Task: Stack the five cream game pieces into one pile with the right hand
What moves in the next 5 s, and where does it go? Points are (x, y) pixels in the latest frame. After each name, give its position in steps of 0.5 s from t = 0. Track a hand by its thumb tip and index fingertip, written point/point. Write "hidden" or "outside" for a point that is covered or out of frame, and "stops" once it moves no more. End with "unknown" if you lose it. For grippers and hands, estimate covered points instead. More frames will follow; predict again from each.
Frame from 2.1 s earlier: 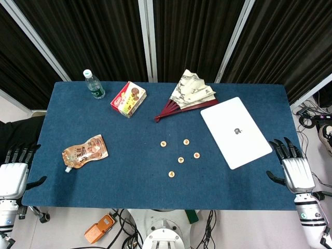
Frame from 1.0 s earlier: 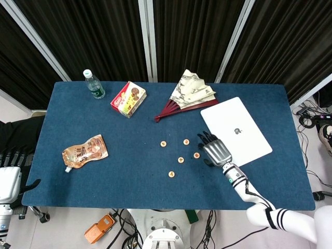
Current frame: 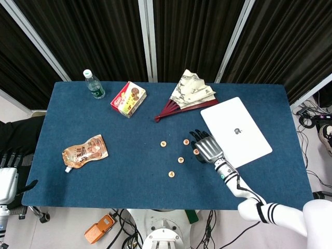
cream round game piece: (196, 151) (191, 143) (187, 141) (186, 141) (186, 141) hidden hidden hidden (186, 141) stops
cream round game piece: (181, 160) (181, 160) (181, 160) (181, 160) (181, 160) (181, 160) (181, 159) (181, 157) (188, 138) stops
right robot hand: (198, 155)/(194, 148) (192, 147)/(189, 139) (188, 144)/(185, 137) (188, 145)/(184, 137) (187, 153)/(181, 144) (185, 164)/(178, 155) (182, 163)/(178, 156) (182, 160)/(178, 154) (190, 142)/(187, 134) stops

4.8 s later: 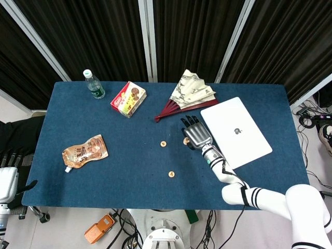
cream round game piece: (171, 174) (171, 174) (171, 174) (171, 174) (171, 174) (184, 150) (190, 137) (188, 139) (187, 139) hidden hidden
left robot hand: (37, 181)/(22, 155) (37, 181)/(22, 155) (38, 181)/(23, 156) (36, 182)/(19, 157) (36, 183)/(19, 157) (37, 182)/(21, 157) (38, 182)/(22, 156) (37, 182)/(21, 156) (37, 182)/(20, 157) (36, 182)/(19, 157) (34, 184)/(16, 159)
right robot hand: (188, 143)/(185, 136) (188, 143)/(185, 135) (181, 167)/(172, 156) (174, 177)/(166, 169) (173, 177)/(168, 171) (185, 154)/(181, 147) (191, 141)/(188, 133) (189, 142)/(186, 135) (188, 143)/(185, 135) (181, 147)/(176, 136) (171, 149)/(165, 138)

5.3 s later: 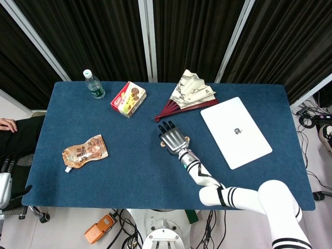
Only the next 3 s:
cream round game piece: (163, 144) (163, 144) (171, 141) (183, 138) (187, 138) stops
right robot hand: (167, 148)/(161, 139) (164, 147)/(161, 140) (172, 144)/(169, 137) (184, 142)/(180, 135) (187, 142)/(184, 134) (191, 140)/(187, 128) (197, 136)/(191, 119)

